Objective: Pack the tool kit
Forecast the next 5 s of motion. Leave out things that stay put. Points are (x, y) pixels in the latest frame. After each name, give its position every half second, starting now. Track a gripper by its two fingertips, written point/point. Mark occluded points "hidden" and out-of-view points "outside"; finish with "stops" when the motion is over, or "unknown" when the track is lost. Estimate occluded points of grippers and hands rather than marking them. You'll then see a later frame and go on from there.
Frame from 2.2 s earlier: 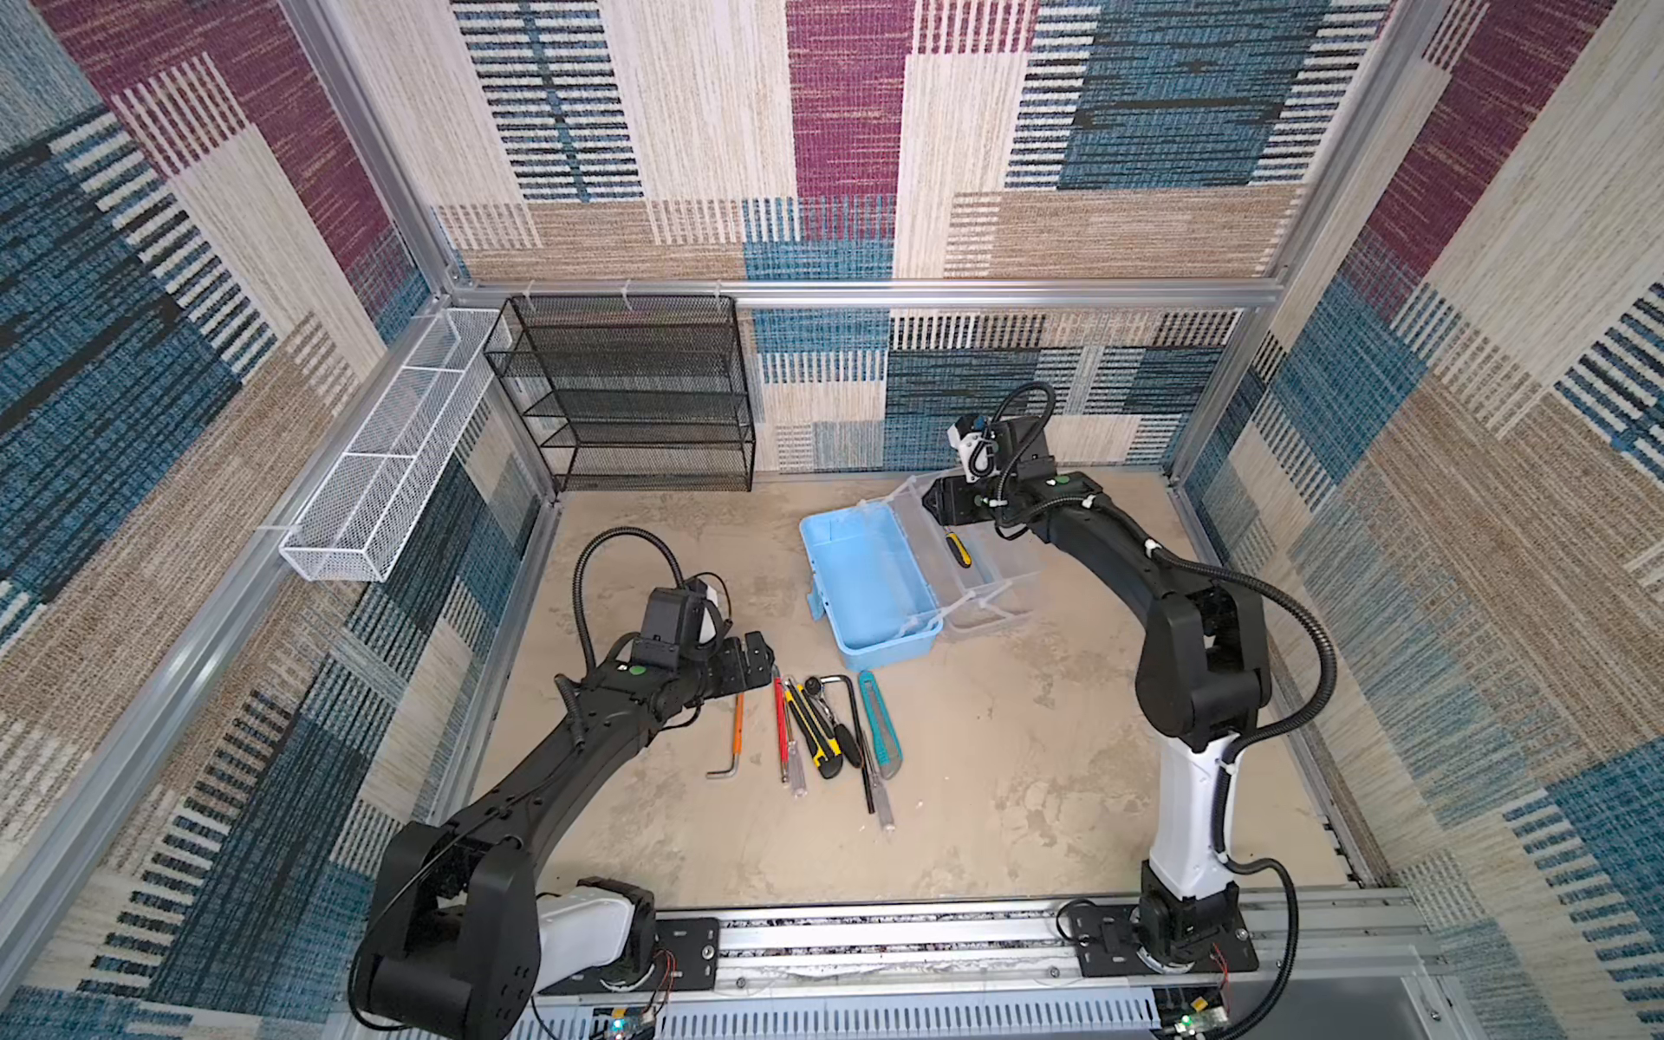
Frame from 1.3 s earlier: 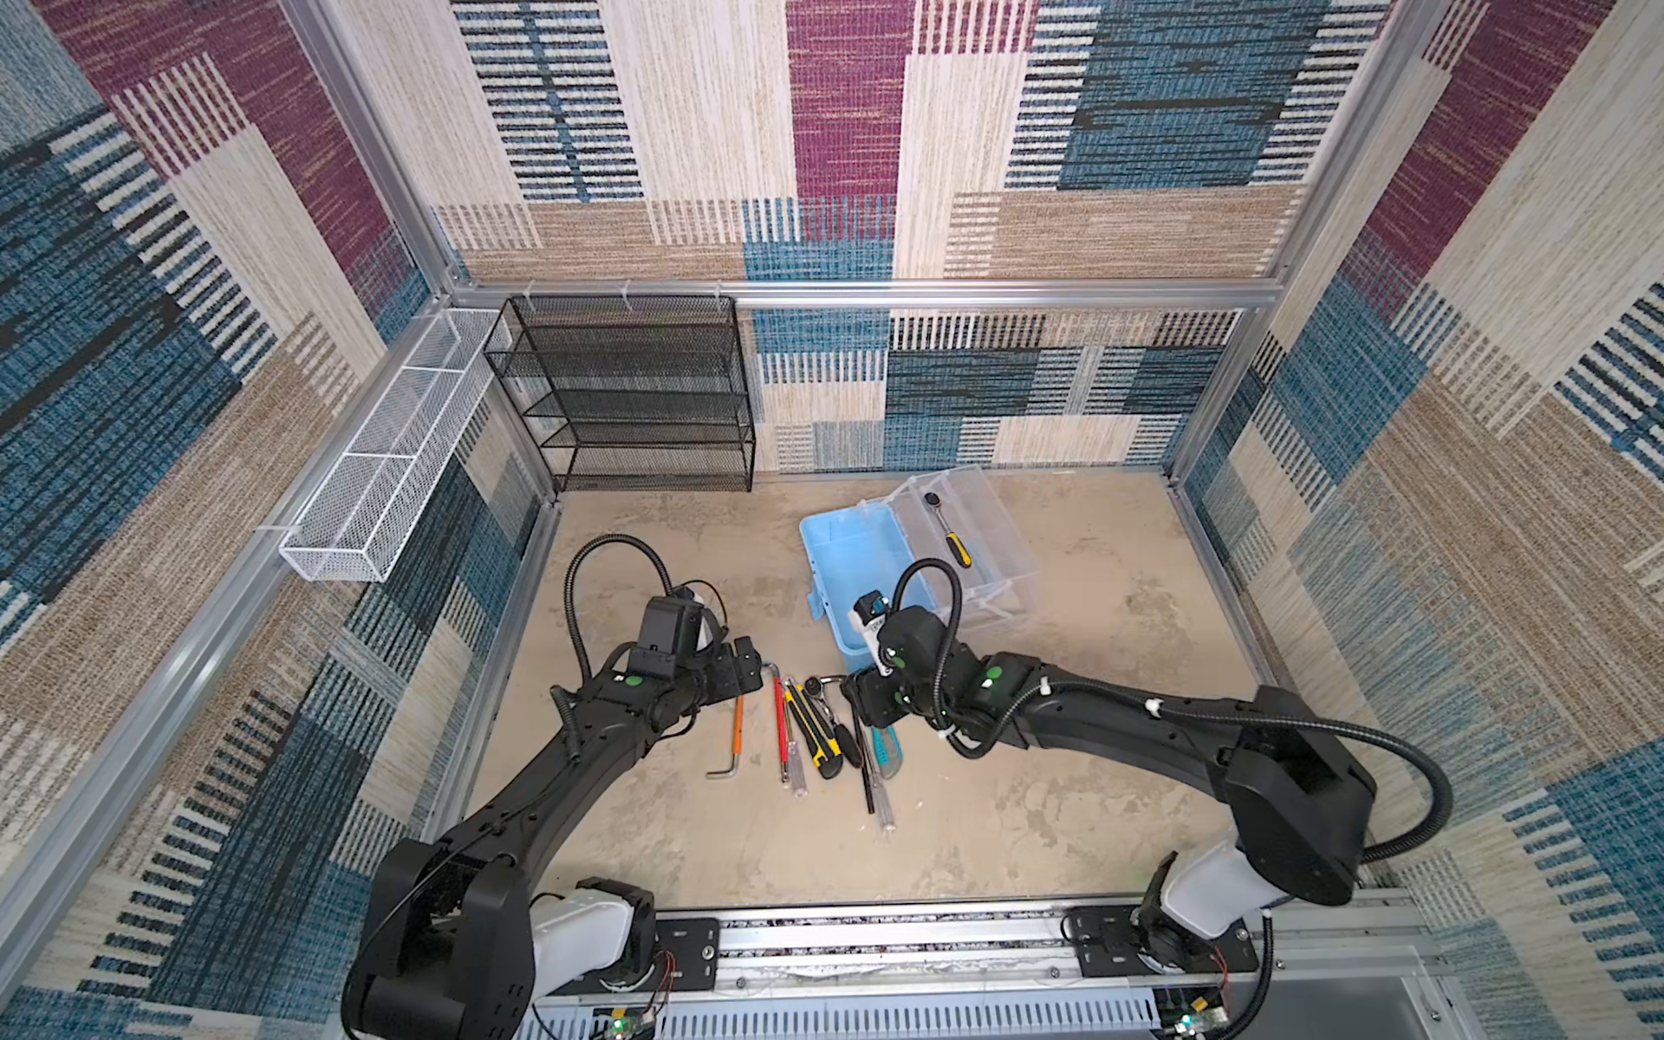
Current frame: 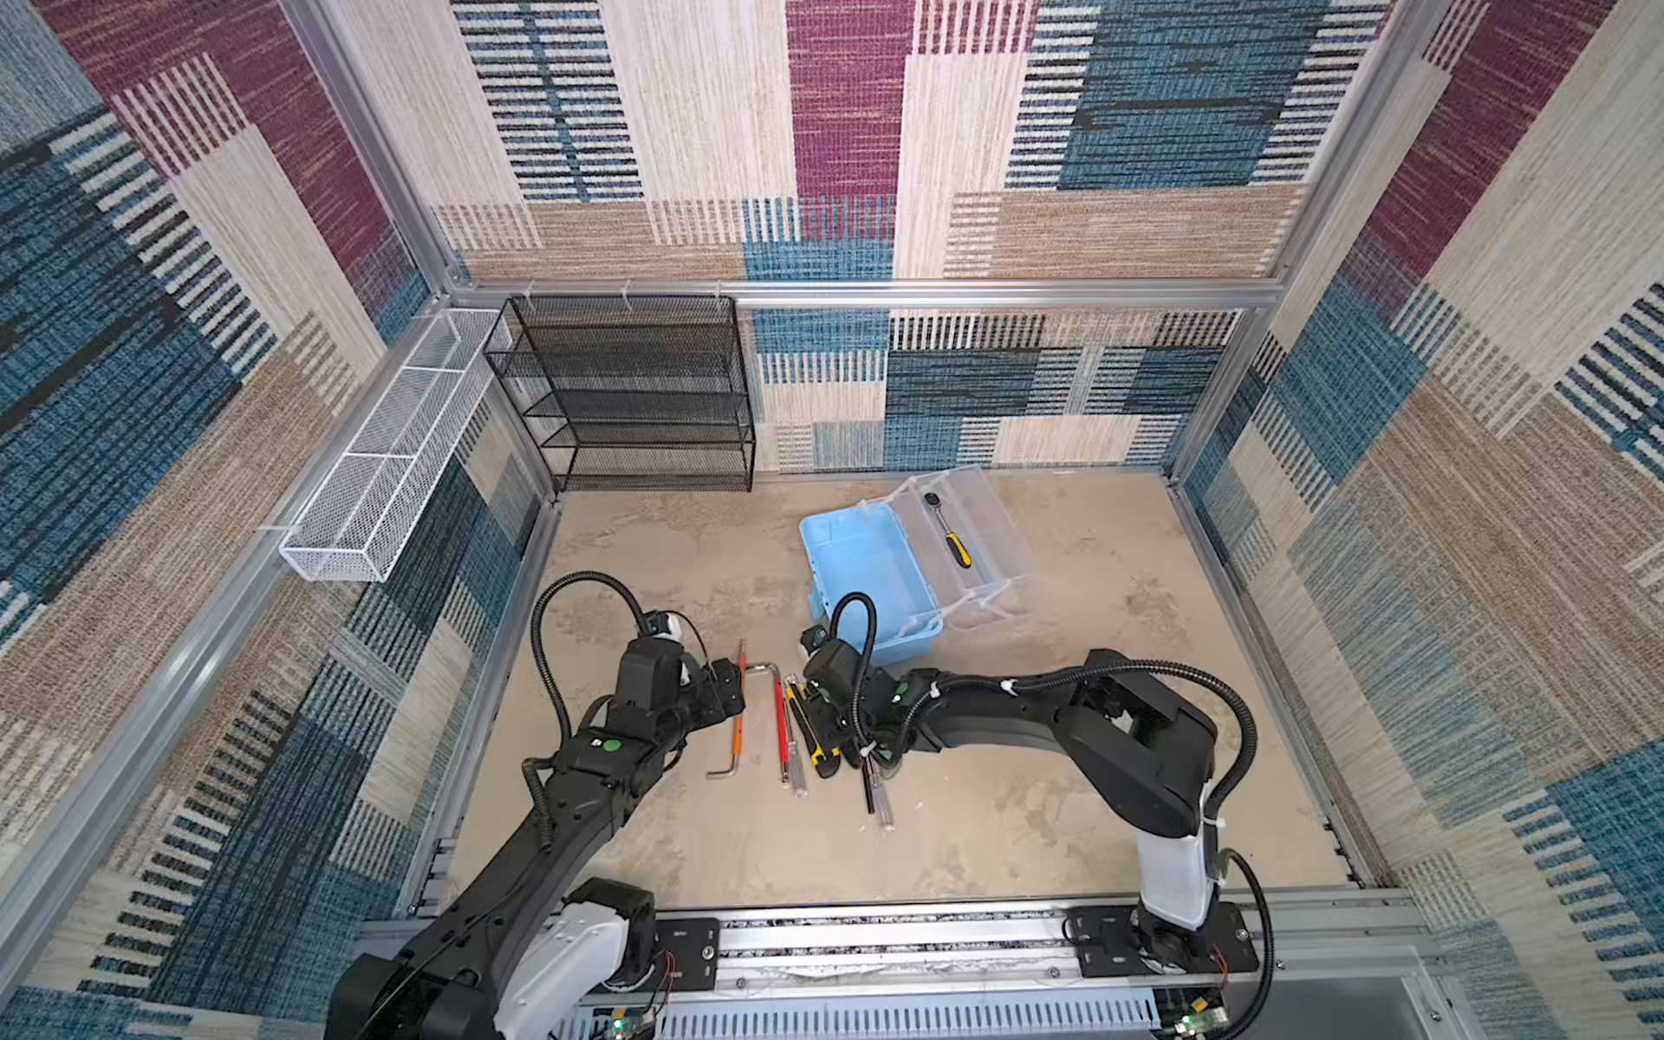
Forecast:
black ratchet wrench: (835, 725) (835, 725) (835, 725) (840, 724) (845, 723) (845, 711) (908, 623) (978, 548) stops
robot's left gripper: (682, 689)/(737, 671) (690, 689)/(743, 672) (695, 692)/(746, 677) (696, 693)/(746, 677) (696, 693)/(745, 678) (697, 694)/(745, 678) (704, 695)/(751, 677) (711, 695)/(759, 680) stops
robot's right gripper: (813, 712)/(835, 699) (820, 714)/(848, 699) (829, 712)/(850, 701) (833, 708)/(850, 699) (832, 702)/(840, 697) (829, 693)/(835, 689) (885, 601)/(892, 599) (966, 525)/(973, 523) (953, 512)/(960, 510) (946, 520)/(973, 513) (946, 515)/(984, 508)

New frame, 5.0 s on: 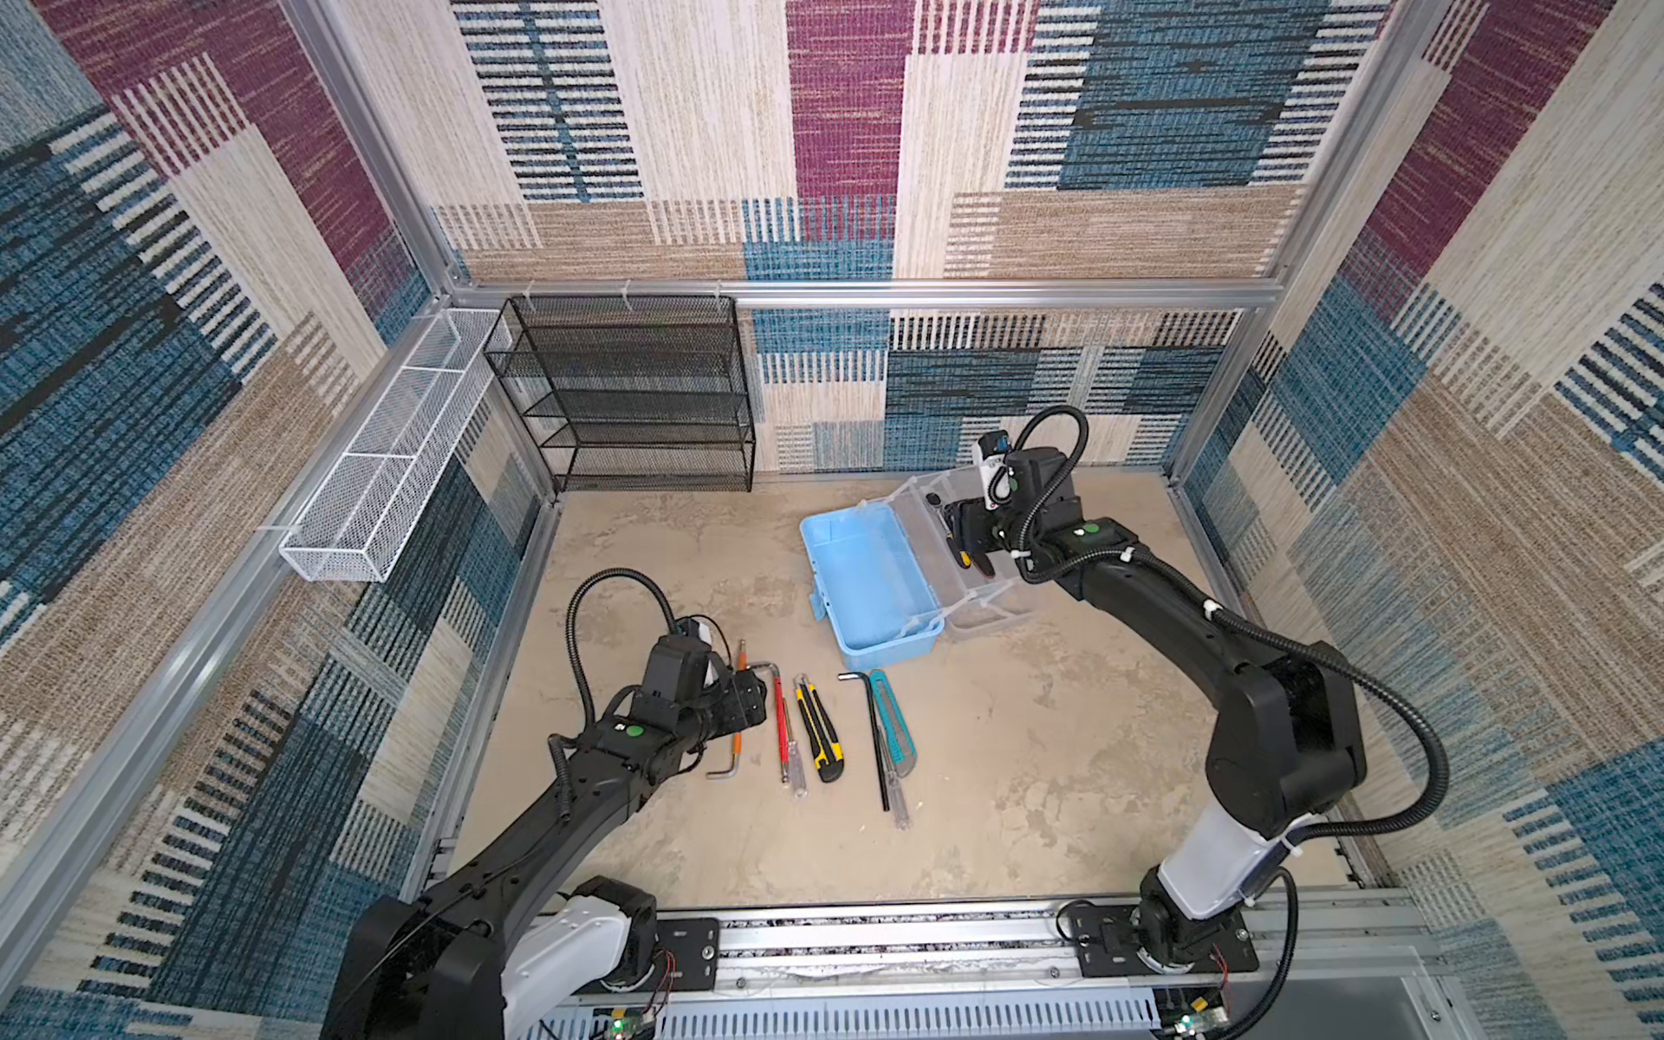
teal utility knife: (892, 720) (892, 720) (892, 720) (892, 720) (897, 720) (918, 722) (944, 729) (945, 741) (939, 737) (931, 704) (930, 627)
robot's right gripper: (946, 515)/(984, 508) (911, 628)/(953, 617) (883, 715)/(926, 707) (881, 725)/(919, 718) (883, 721)/(913, 714) (915, 721)/(937, 717) (941, 722)/(959, 719) (933, 734)/(951, 729) (929, 737)/(946, 731) (920, 709)/(937, 703) (923, 616)/(940, 610)

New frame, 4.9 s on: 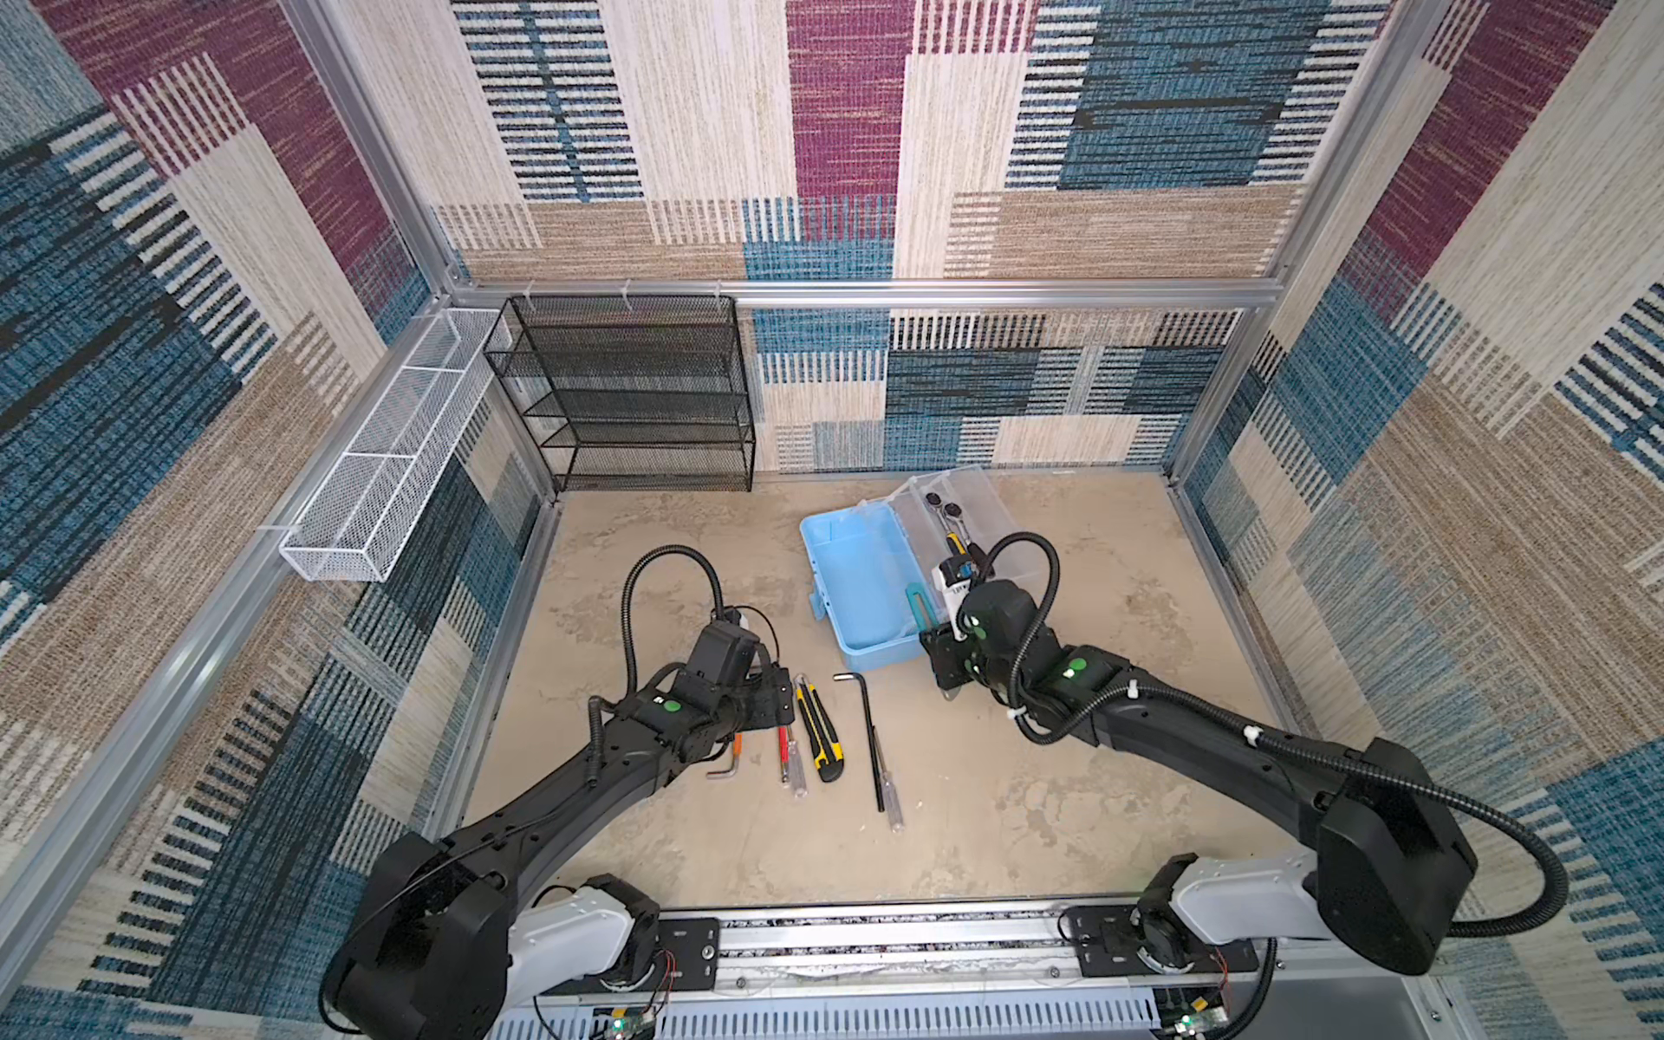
teal utility knife: (933, 640) (917, 575) (910, 551) (910, 555) hidden hidden hidden (910, 556) (910, 556) (910, 556) hidden
yellow and black utility knife: (819, 728) (819, 728) (819, 728) (819, 728) (819, 728) (819, 728) (819, 728) (819, 728) (830, 708) (854, 653) (896, 583)
robot's left gripper: (732, 697)/(790, 690) (735, 699)/(793, 693) (733, 700)/(794, 695) (733, 701)/(794, 695) (716, 701)/(779, 694) (695, 697)/(761, 686) (691, 701)/(758, 689) (695, 698)/(763, 690) (696, 702)/(764, 694) (704, 701)/(770, 694) (710, 700)/(776, 694)
robot's right gripper: (922, 637)/(940, 631) (903, 558)/(921, 553) (902, 551)/(919, 545) (895, 542)/(925, 532) (877, 552)/(917, 541) (813, 700)/(853, 684) (801, 740)/(839, 723) (812, 731)/(836, 720) (821, 726)/(841, 717) (851, 643)/(872, 637) (896, 572)/(917, 568)

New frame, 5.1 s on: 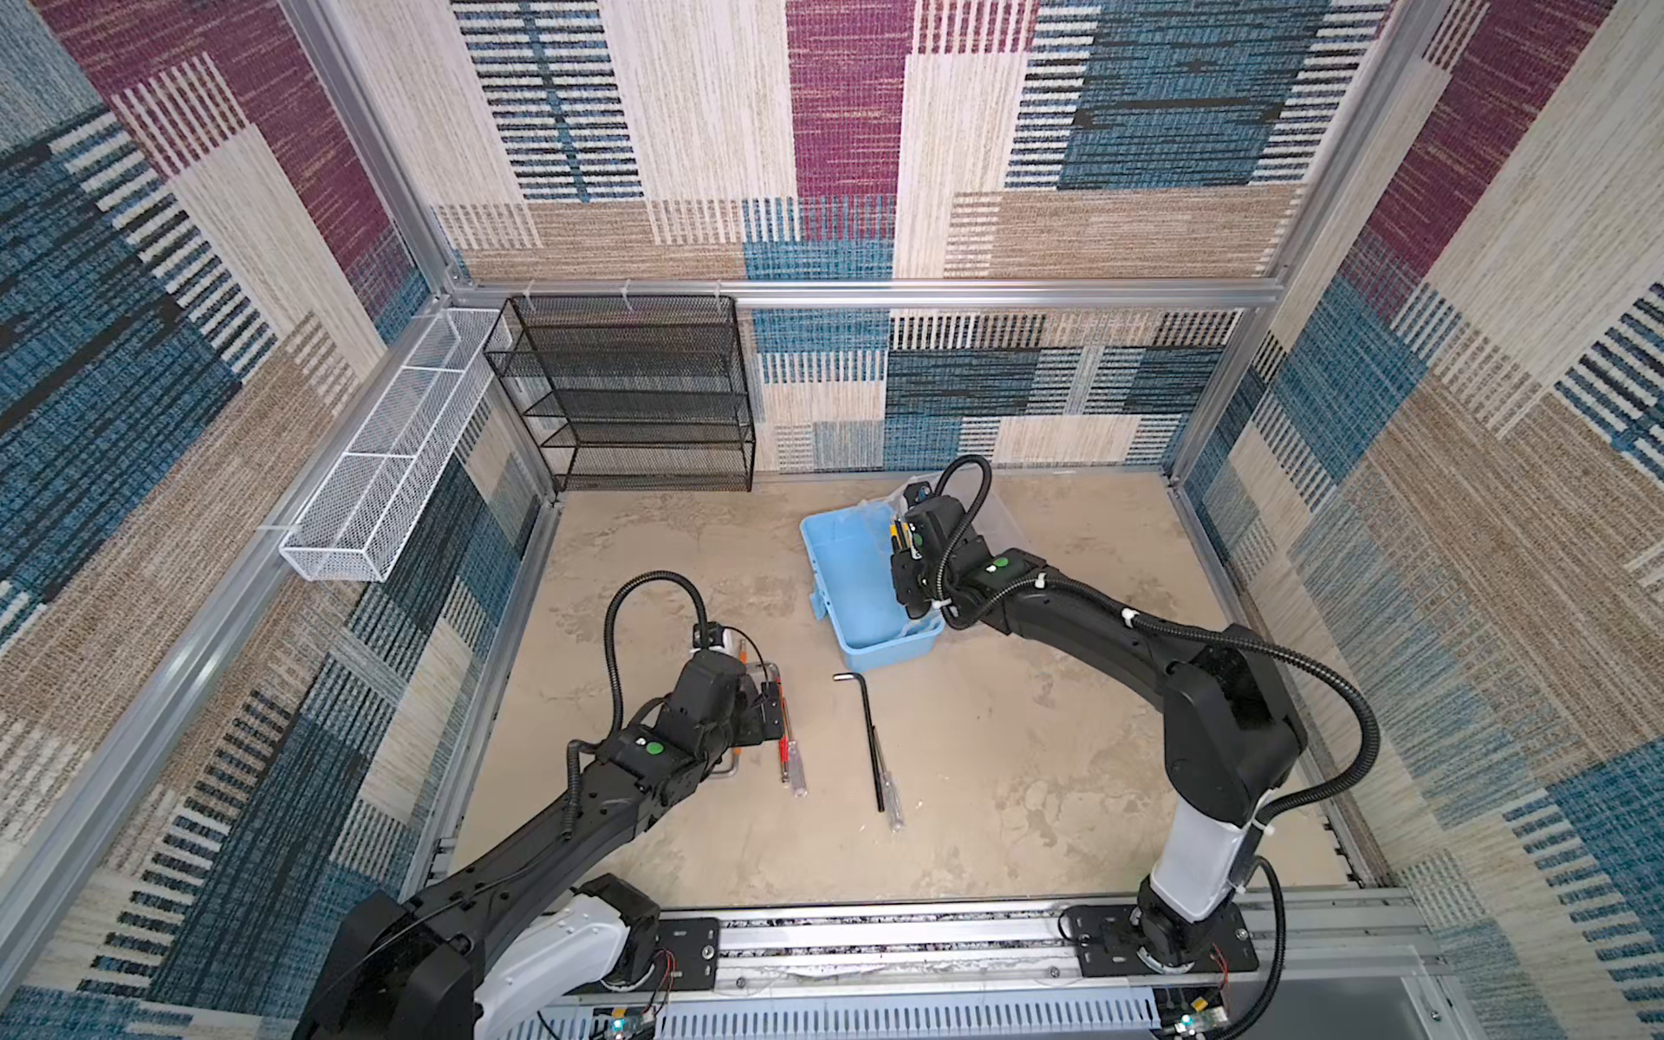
robot's left gripper: (710, 701)/(776, 694) (711, 700)/(777, 694) (715, 695)/(781, 689) (733, 682)/(796, 677) (741, 679)/(804, 674) (742, 681)/(805, 676) (742, 682)/(804, 677) (741, 683)/(804, 678) (735, 684)/(798, 678) (726, 695)/(790, 686) (723, 706)/(788, 696)
robot's right gripper: (898, 565)/(919, 561) (886, 558)/(905, 552) (893, 560)/(912, 554) (897, 557)/(917, 550) (891, 561)/(911, 554) (892, 560)/(911, 553) (892, 566)/(918, 556) (891, 563)/(930, 550) (884, 564)/(927, 552) (880, 688)/(920, 676) (892, 784)/(920, 777)

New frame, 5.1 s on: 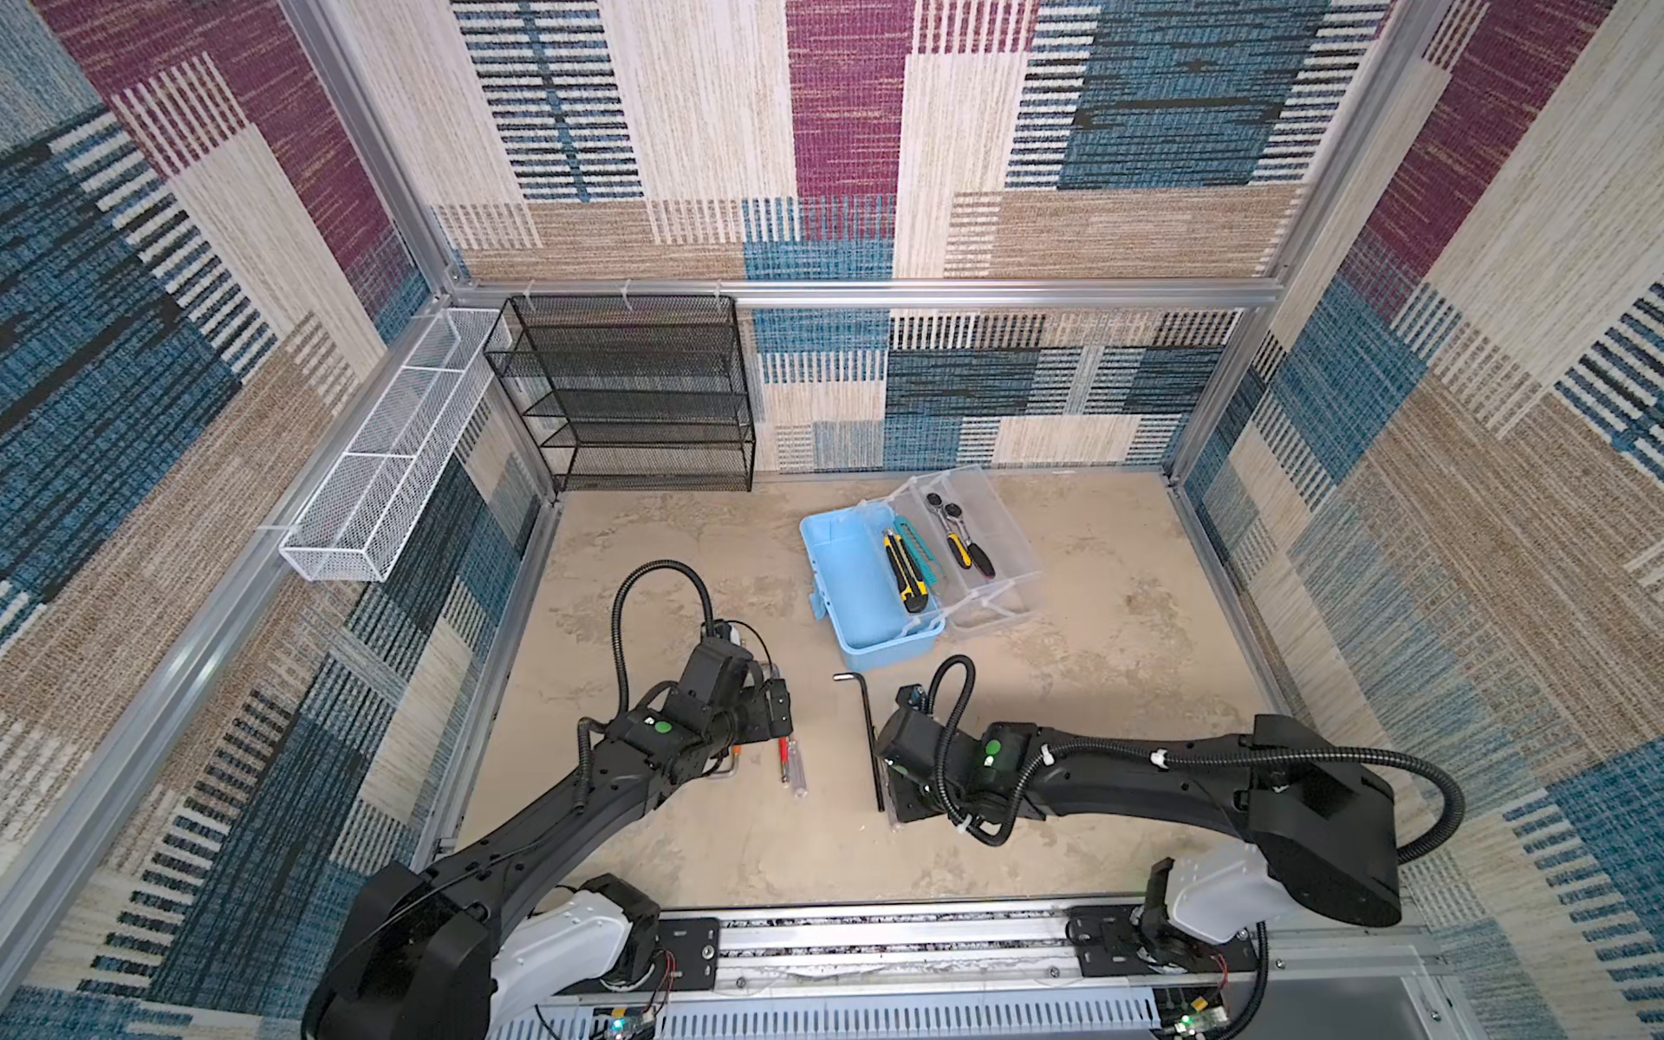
clear-handled screwdriver: (889, 788) hidden hidden (911, 768) (945, 720) (988, 623) (1015, 535) (994, 524) stops
robot's left gripper: (722, 709)/(787, 699) (723, 713)/(788, 703) (724, 715)/(789, 705) (721, 719)/(787, 709) (728, 720)/(793, 711) (747, 726)/(804, 721) (757, 731)/(812, 728) (763, 735)/(812, 733) (777, 739)/(809, 738) (787, 742)/(809, 741) (792, 757)/(815, 756)
robot's right gripper: (891, 791)/(919, 784) (891, 807)/(912, 802) (894, 783)/(909, 780) (906, 767)/(915, 765) (932, 720)/(941, 718) (978, 616)/(988, 615) (1006, 523)/(1015, 521) (984, 511)/(992, 508) (977, 526)/(998, 519) (975, 513)/(1006, 505) (980, 518)/(1011, 510)

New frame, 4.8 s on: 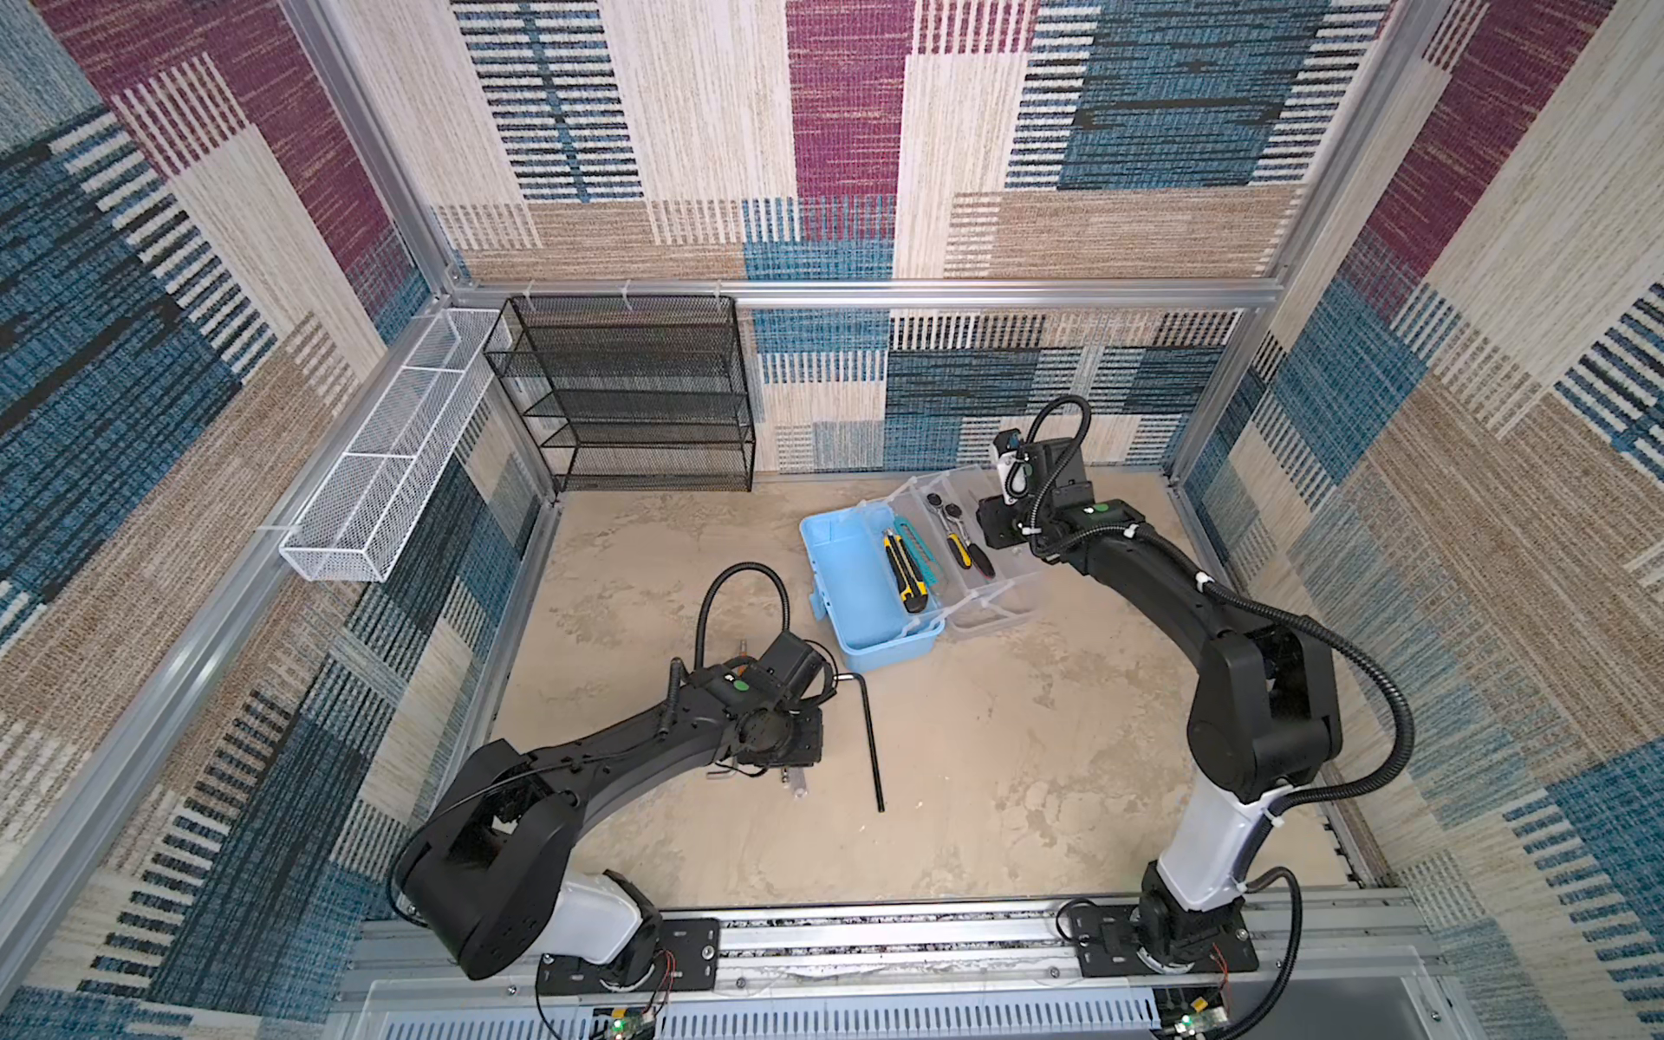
clear-handled screwdriver: (796, 757) (796, 757) (796, 757) (801, 757) (801, 757) (806, 751) (837, 718) (871, 697) (893, 684) (903, 680) (907, 673)
robot's left gripper: (794, 750)/(813, 750) (785, 763)/(810, 762) (786, 765)/(809, 764) (789, 766)/(809, 765) (797, 764)/(810, 764) (801, 762)/(815, 762) (836, 724)/(849, 723) (880, 693)/(892, 692) (899, 690)/(910, 690) stops
robot's right gripper: (978, 515)/(1009, 507) (981, 522)/(1012, 515) (983, 521)/(1015, 513) (987, 522)/(1020, 515) (994, 521)/(1029, 513) (993, 538)/(1027, 532) (945, 597)/(972, 594) (903, 634)/(924, 632) (888, 639)/(906, 637) stops

